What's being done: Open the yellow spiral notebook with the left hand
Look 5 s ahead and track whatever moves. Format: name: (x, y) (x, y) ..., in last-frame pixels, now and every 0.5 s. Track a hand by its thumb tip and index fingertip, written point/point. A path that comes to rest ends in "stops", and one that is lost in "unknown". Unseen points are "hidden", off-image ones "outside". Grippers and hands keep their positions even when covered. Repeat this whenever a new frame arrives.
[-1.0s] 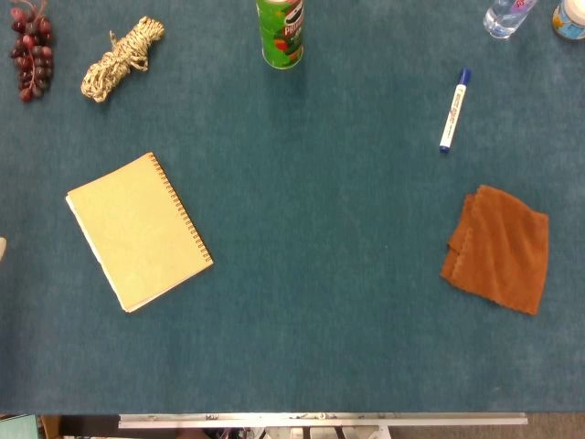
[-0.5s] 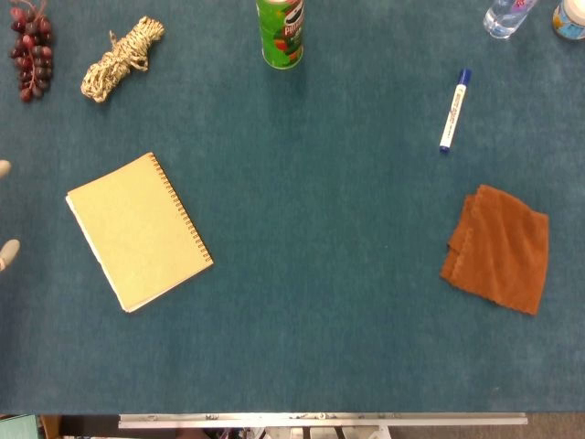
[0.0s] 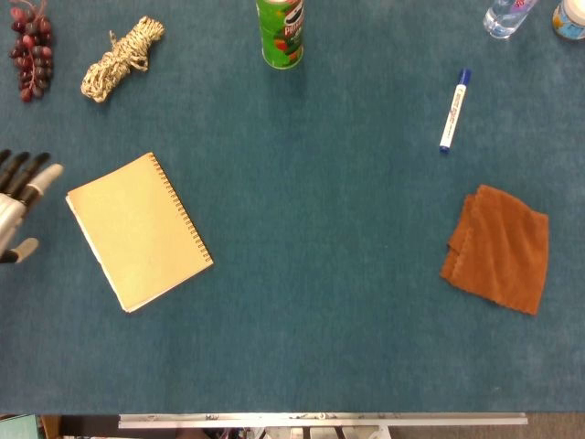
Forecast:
yellow spiral notebook: (140, 231) (140, 231) (164, 223) (177, 219) (192, 215) (187, 219) (159, 253) (202, 251) (215, 244) (154, 257) (151, 270)
left robot hand: (35, 241)/(60, 167) (82, 248)/(122, 189) (120, 244)/(160, 189) (137, 242)/(170, 196) (155, 239)/(165, 229) (149, 237)/(160, 228) (130, 249)/(141, 241) (179, 238)/(189, 233) (196, 226)/(206, 222) (139, 232)/(149, 226) (167, 239)/(178, 234)

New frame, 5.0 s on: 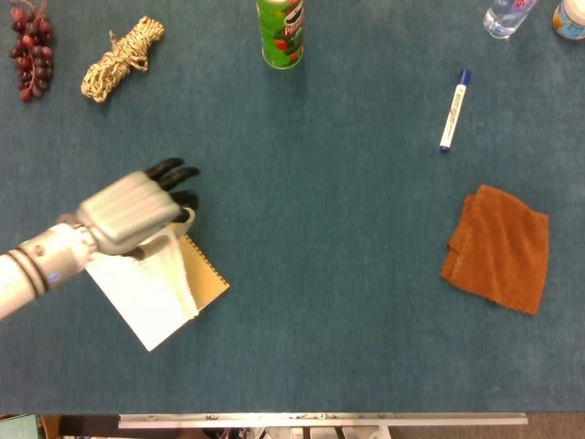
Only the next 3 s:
yellow spiral notebook: (151, 270) (160, 248) (184, 249) (194, 259) stops
left robot hand: (167, 239)/(178, 234) (218, 219)/(229, 219) (246, 217)/(256, 216) (260, 222)/(282, 198) (224, 210)/(256, 148) (111, 200)/(119, 130) (26, 212)/(12, 142)

